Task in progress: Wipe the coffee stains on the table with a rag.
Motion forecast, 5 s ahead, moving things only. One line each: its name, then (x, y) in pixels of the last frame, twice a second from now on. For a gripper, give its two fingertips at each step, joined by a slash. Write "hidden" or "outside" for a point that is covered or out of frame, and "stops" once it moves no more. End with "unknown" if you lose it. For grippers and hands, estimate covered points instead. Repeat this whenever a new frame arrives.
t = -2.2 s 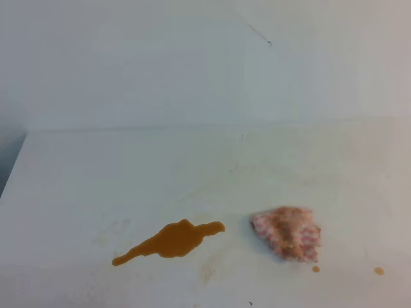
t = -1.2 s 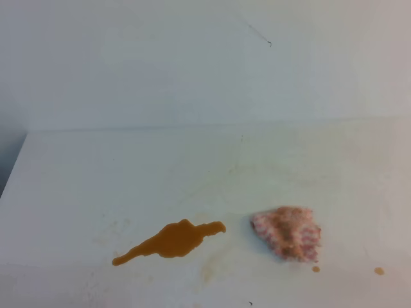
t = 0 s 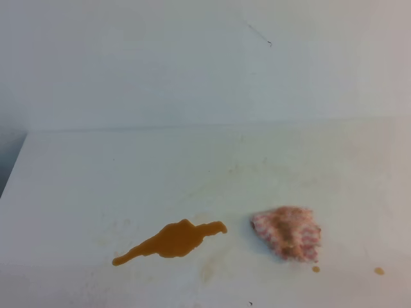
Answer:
pink and white stained rag: (288, 233) (288, 233) (288, 233) (288, 233) (288, 233) (288, 233) (288, 233) (288, 233) (233, 230) (152, 233) (105, 267)
robot's right gripper: outside outside outside outside outside (329, 210)/(344, 203) (271, 227)/(292, 213) (261, 245)/(283, 233) (250, 225)/(253, 222) (141, 218)/(145, 216) (98, 260)/(101, 259)

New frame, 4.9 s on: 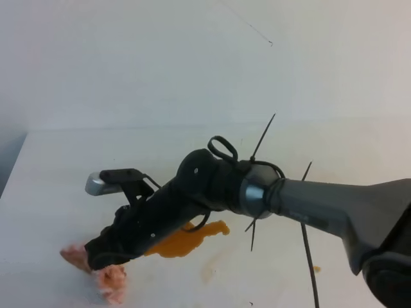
pink and white stained rag: (100, 269) (127, 255) (163, 238) (182, 228) (183, 208) (198, 204) (212, 222) (213, 219) (238, 199) (265, 190) (287, 205)
robot's right gripper: (95, 255)/(99, 254) (125, 256)/(128, 253) (167, 232)/(170, 230) (179, 219)/(181, 216) (165, 188)/(167, 186) (198, 195)/(200, 192) (202, 233)/(204, 230) (193, 228)/(195, 225) (230, 196)/(232, 193) (254, 173)/(257, 171) (289, 183)/(300, 177)

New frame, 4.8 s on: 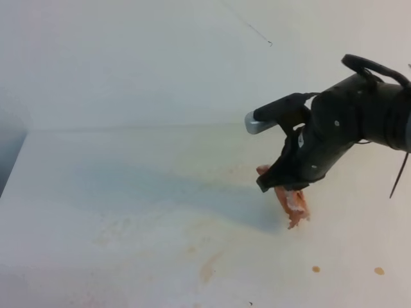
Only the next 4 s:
pink and white stained rag: (286, 195) (285, 217) (275, 221) stops
robot's right gripper: (279, 179)/(283, 177) (296, 172)/(312, 163) (353, 97)/(354, 96) (364, 91)/(364, 91) outside outside outside outside outside

